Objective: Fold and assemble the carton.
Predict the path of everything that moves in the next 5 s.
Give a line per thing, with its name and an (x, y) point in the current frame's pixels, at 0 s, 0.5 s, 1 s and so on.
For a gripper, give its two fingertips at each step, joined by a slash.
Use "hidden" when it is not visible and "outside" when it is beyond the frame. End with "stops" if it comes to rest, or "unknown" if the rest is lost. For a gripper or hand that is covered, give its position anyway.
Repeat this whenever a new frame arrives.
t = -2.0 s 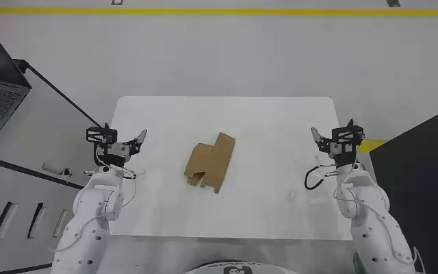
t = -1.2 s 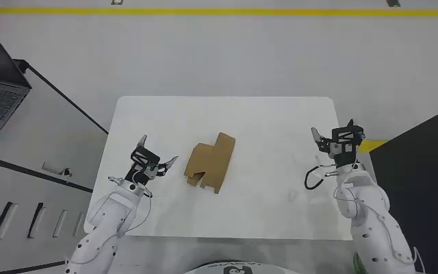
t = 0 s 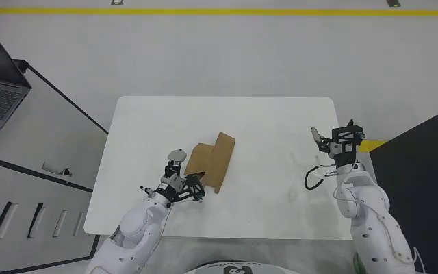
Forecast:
brown cardboard carton: (211, 163) (211, 163) (211, 163) (210, 163) (210, 163) (210, 163) (211, 163) (211, 161) (212, 157) (213, 152) (214, 149)
robot's left gripper: (179, 149)/(193, 175) (190, 155)/(197, 181) (190, 156)/(196, 182) (186, 155)/(195, 180) (187, 156)/(196, 179) (188, 158)/(196, 176) (194, 159)/(200, 175) (198, 160)/(201, 169) (198, 156)/(198, 156) (200, 153)/(200, 153) (202, 148)/(202, 149)

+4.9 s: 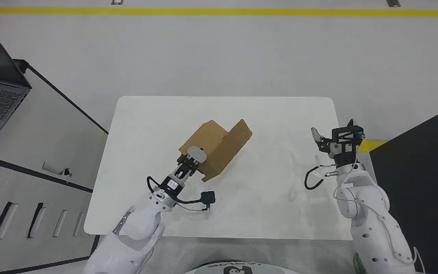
brown cardboard carton: (214, 148) (214, 151) (213, 154) (215, 156) (217, 157) (218, 157) (222, 156) (224, 154) (225, 151) (222, 146) (219, 138)
robot's left gripper: (202, 148)/(202, 148) (202, 149)/(202, 149) (199, 152)/(199, 153) (197, 152)/(197, 152) (200, 154)/(200, 155) (200, 154)/(200, 154) (205, 154)/(205, 155) (207, 154)/(207, 155) (210, 154)/(210, 155) (210, 152)/(210, 152) (215, 154)/(215, 154)
robot's right gripper: (309, 129)/(354, 123) (309, 129)/(354, 123) (302, 136)/(344, 126) (300, 137)/(340, 128) (298, 140)/(336, 131) stops

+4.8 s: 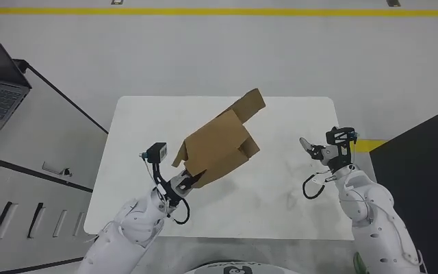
brown cardboard carton: (219, 142) (219, 131) (216, 122) (212, 118) (219, 121) (222, 125) (223, 129) (225, 133) (227, 135) stops
robot's left gripper: (215, 156)/(215, 156) (216, 150)/(216, 150) (216, 138)/(216, 137) (213, 136)/(213, 136) (219, 139)/(219, 139) (219, 138)/(219, 138) (220, 140)/(220, 140) (222, 147)/(222, 146) (224, 150)/(224, 150) stops
robot's right gripper: (298, 140)/(336, 131) (298, 140)/(336, 131) (298, 140)/(336, 131) (298, 140)/(336, 131) (298, 140)/(336, 131) (297, 139)/(329, 123) (297, 144)/(319, 120) (289, 136)/(295, 108) (282, 139)/(284, 113) (276, 138)/(265, 126) (269, 134)/(256, 130)

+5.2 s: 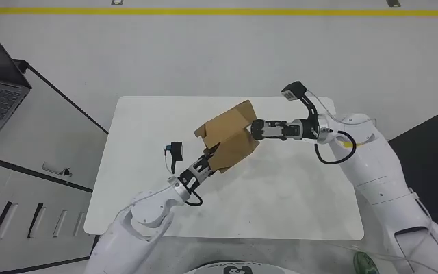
brown cardboard carton: (228, 136) (229, 136) (230, 136) (231, 136) (230, 136) (232, 136) (233, 138) (234, 139) (237, 139) (245, 136) (252, 132)
robot's left gripper: (225, 151)/(225, 150) (225, 149)/(225, 149) (227, 149)/(227, 149) (228, 149)/(228, 149) (227, 147)/(227, 147) (228, 148)/(228, 148) (227, 149)/(227, 149) (229, 152)/(230, 151) (231, 153)/(231, 153) (229, 156)/(229, 147) (211, 160)/(210, 135)
robot's right gripper: (263, 134)/(252, 131) (254, 138)/(249, 134) (248, 139)/(247, 136) (247, 138)/(247, 134) (245, 140)/(245, 137) (244, 141)/(244, 137) (241, 144)/(242, 140) (242, 149)/(242, 141) (242, 151)/(241, 146) (244, 148)/(244, 148) (255, 130)/(255, 130)

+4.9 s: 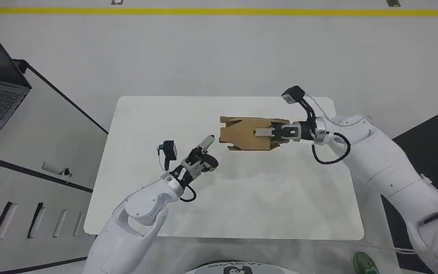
brown cardboard carton: (252, 134) (255, 128) (260, 128) (262, 128) (265, 131) (267, 133) (267, 133) (267, 134) (263, 137) (259, 139) (258, 142)
robot's left gripper: (214, 160)/(212, 136) (206, 157)/(205, 133) (200, 157)/(200, 134) (188, 158)/(194, 141) (188, 146)/(204, 147) (195, 142)/(213, 153) (196, 139)/(216, 153) (199, 132)/(220, 167) (209, 137)/(220, 154) (220, 139)/(220, 139) (225, 144)/(225, 145)
robot's right gripper: (253, 133)/(253, 133) (258, 126)/(258, 126) (260, 125)/(260, 125) (266, 123)/(266, 123) (269, 130)/(269, 131) (270, 132)/(270, 132) (269, 131)/(269, 131) (269, 131)/(269, 131) (269, 131)/(269, 131) (261, 135)/(261, 135) (257, 138)/(257, 138)

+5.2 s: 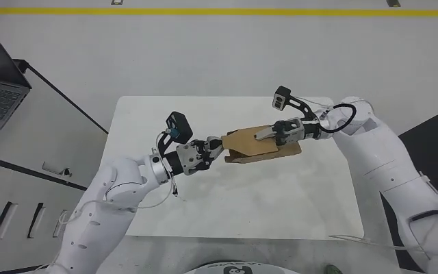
brown cardboard carton: (259, 144) (259, 147) (259, 149) (260, 151) (258, 145) (256, 139) (254, 136) (253, 136) (255, 139) (255, 145) (255, 151)
robot's left gripper: (226, 144)/(226, 145) (231, 147)/(232, 147) (240, 149)/(241, 149) (246, 150)/(246, 150) (236, 146)/(236, 147) (239, 153)/(239, 153) (248, 161)/(248, 161) (253, 162)/(253, 162) (244, 154)/(245, 155) (238, 149)/(238, 149) (235, 145)/(236, 145)
robot's right gripper: (255, 140)/(255, 140) (254, 144)/(254, 144) (253, 148)/(253, 148) (252, 150)/(252, 150) (257, 143)/(257, 143) (254, 133)/(254, 134) (253, 130)/(252, 130) (252, 130)/(251, 131) (258, 132)/(258, 133) (261, 141)/(261, 141) (257, 150)/(257, 151)

